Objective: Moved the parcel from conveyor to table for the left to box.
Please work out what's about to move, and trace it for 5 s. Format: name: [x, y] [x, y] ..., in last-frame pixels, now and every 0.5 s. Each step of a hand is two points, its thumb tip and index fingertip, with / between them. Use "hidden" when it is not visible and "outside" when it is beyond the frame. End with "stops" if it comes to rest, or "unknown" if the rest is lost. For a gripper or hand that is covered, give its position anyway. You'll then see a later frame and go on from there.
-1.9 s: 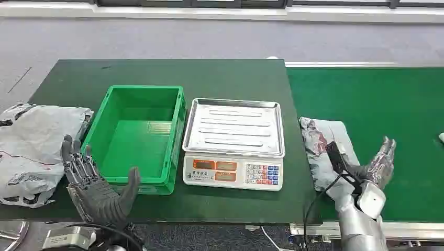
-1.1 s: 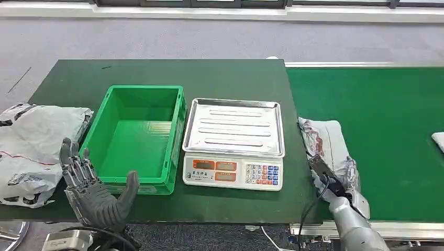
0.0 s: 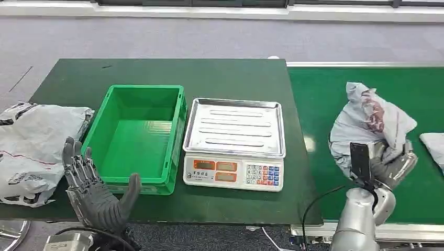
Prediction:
small grey parcel with red print: [370, 130] [386, 115] [333, 117] [280, 119] [227, 121] [218, 126] [218, 130] [219, 132] stops
long grey parcel with red logo: [436, 149] [434, 154] [433, 159] [432, 165] [430, 170] [426, 173] [422, 176] [417, 177] [412, 177] [405, 176] [399, 176]
left robot hand: [135, 175]/[89, 148] [135, 174]/[88, 148] [139, 168]/[92, 141] [143, 163]/[96, 135] [147, 157]/[101, 129] [154, 159]/[108, 126] [156, 160]/[112, 127] [155, 162]/[108, 131] [176, 161]/[133, 127] [225, 136]/[195, 94] [245, 130]/[224, 87]
right robot hand: [380, 144]/[405, 142] [392, 135]/[421, 136] [343, 128]/[366, 125] [294, 122]/[311, 115] [245, 116]/[257, 105] [231, 126]/[241, 115] [228, 141]/[233, 108] [318, 122]/[395, 87] [396, 136]/[442, 136] [412, 153]/[443, 143] [404, 151]/[443, 133]

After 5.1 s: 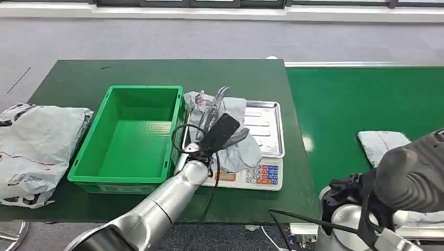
small grey parcel with red print: [220, 132] [220, 131] [220, 130] [217, 128] [204, 112] [185, 94] [158, 108] [132, 121] [136, 127] [141, 132] [144, 135]
long grey parcel with red logo: [398, 176] [394, 176] [390, 176] [384, 175] [378, 175] [372, 175] [366, 175] [360, 175] [354, 175] [348, 175] [342, 175]
left robot hand: [248, 130]/[228, 87] [246, 132]/[229, 101] [245, 133]/[231, 115] [241, 132]/[229, 120] [227, 112]/[214, 96] [204, 94]/[188, 75] [172, 103]/[153, 89] [141, 113]/[119, 102] [145, 114]/[117, 98] [149, 116]/[115, 94] [149, 116]/[109, 88]
right robot hand: [402, 150]/[443, 130] [395, 145]/[443, 124] [387, 139]/[443, 118] [382, 131]/[443, 109] [382, 130]/[443, 111] [385, 137]/[443, 120] [382, 137]/[443, 118] [379, 137]/[443, 116] [361, 129]/[431, 105] [342, 121]/[419, 94] [327, 122]/[398, 96]

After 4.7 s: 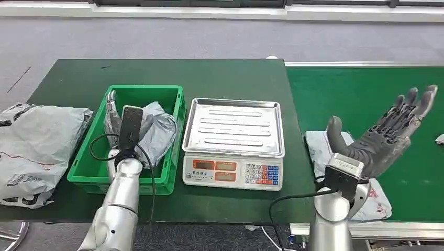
long grey parcel with red logo: [346, 175] [340, 175] [338, 175] [336, 175] [335, 174] [334, 174] [336, 170] [356, 154] [376, 138] [378, 113] [303, 85]
wide grey parcel with faded red print: [441, 139] [438, 141] [437, 143] [435, 145] [434, 147] [433, 150] [431, 153] [429, 156] [427, 160] [424, 162] [419, 163]
left robot hand: [151, 116]/[114, 92] [148, 116]/[106, 86] [143, 130]/[107, 93] [138, 148]/[110, 103] [136, 157]/[112, 109] [138, 159]/[114, 111] [140, 160]/[116, 113] [142, 161]/[119, 114] [143, 162]/[121, 115] [147, 164]/[127, 116] [171, 168]/[155, 123]
right robot hand: [334, 118]/[414, 89] [323, 125]/[388, 101] [321, 143]/[370, 125] [321, 163]/[354, 151] [322, 173]/[346, 167] [324, 173]/[344, 169] [330, 172]/[347, 170] [349, 164]/[371, 163] [368, 156]/[394, 156] [368, 139]/[396, 138] [300, 104]/[320, 97]

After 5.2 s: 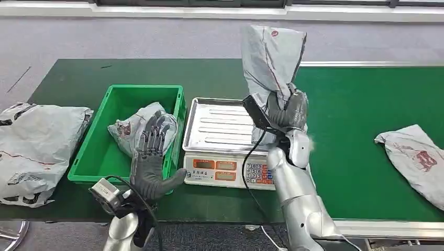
long grey parcel with red logo: [272, 82] [228, 105] [223, 111] [228, 128] [232, 132] [233, 133] [234, 134] [234, 134] [234, 134] [233, 133] [230, 135]
wide grey parcel with faded red print: [418, 165] [414, 166] [410, 168] [404, 169] [399, 170] [394, 171] [389, 171] [383, 171] [378, 171] [371, 171] [364, 170]
left robot hand: [184, 171]/[167, 127] [189, 175]/[171, 132] [192, 179]/[174, 135] [197, 185]/[179, 140] [198, 187]/[181, 142] [203, 179]/[185, 135] [227, 144]/[206, 103] [246, 128]/[228, 87] [253, 138]/[240, 102] [251, 143]/[237, 121] [248, 147]/[234, 134]
right robot hand: [274, 94]/[291, 86] [243, 116]/[254, 105] [239, 119]/[246, 105] [239, 127]/[253, 95] [239, 123]/[266, 83] [264, 115]/[300, 77] [347, 134]/[389, 111] [398, 145]/[443, 129] [395, 145]/[443, 121] [381, 145]/[443, 112] [371, 144]/[442, 105]

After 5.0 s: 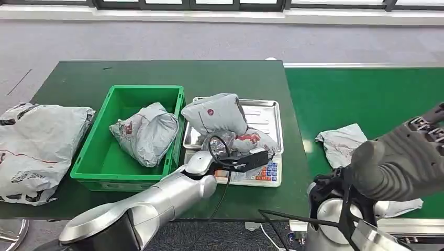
long grey parcel with red logo: [230, 135] [218, 112] [193, 83] [157, 68] [129, 88] [127, 103] [129, 109] stops
wide grey parcel with faded red print: [364, 170] [359, 170] [354, 170] [347, 169] [342, 170] [338, 170] stops
left robot hand: [248, 147]/[234, 134] [238, 126]/[227, 108] [216, 99]/[204, 79] [182, 82]/[164, 65] [156, 93]/[138, 80] [151, 105]/[135, 92] [152, 104]/[124, 75] [152, 106]/[112, 67] [149, 119]/[105, 75] [139, 144]/[99, 90] [132, 163]/[96, 102]
right robot hand: [371, 144]/[442, 105] [372, 142]/[442, 108] [373, 141]/[443, 111] [371, 141]/[442, 112] [367, 141]/[442, 110] [362, 140]/[440, 106] [327, 121]/[410, 80] [302, 118]/[373, 78] [300, 132]/[354, 101] [314, 153]/[364, 131] [324, 169]/[369, 154]

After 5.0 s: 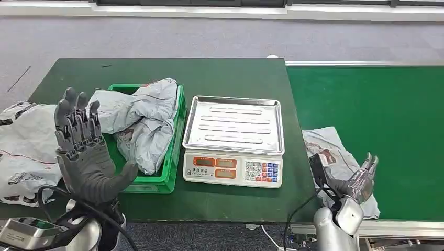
wide grey parcel with faded red print: [336, 173] [335, 173] [334, 173] [332, 172] [333, 173] [342, 157] [371, 133] [370, 114] [352, 103] [325, 103] [296, 98]
left robot hand: [132, 163]/[96, 102] [140, 164]/[106, 103] [148, 166]/[116, 103] [154, 165]/[122, 105] [156, 166]/[126, 106] [156, 166]/[126, 106] [157, 165]/[127, 106] [158, 165]/[129, 105] [158, 165]/[131, 105] stops
right robot hand: [324, 169]/[369, 154] [323, 174]/[358, 166] [323, 179]/[348, 179] [325, 182]/[347, 181] [331, 186]/[351, 182] [348, 176]/[369, 172] [380, 166]/[406, 164] [382, 154]/[411, 150] [367, 143]/[396, 137] [345, 137]/[370, 130] [318, 127]/[340, 119]

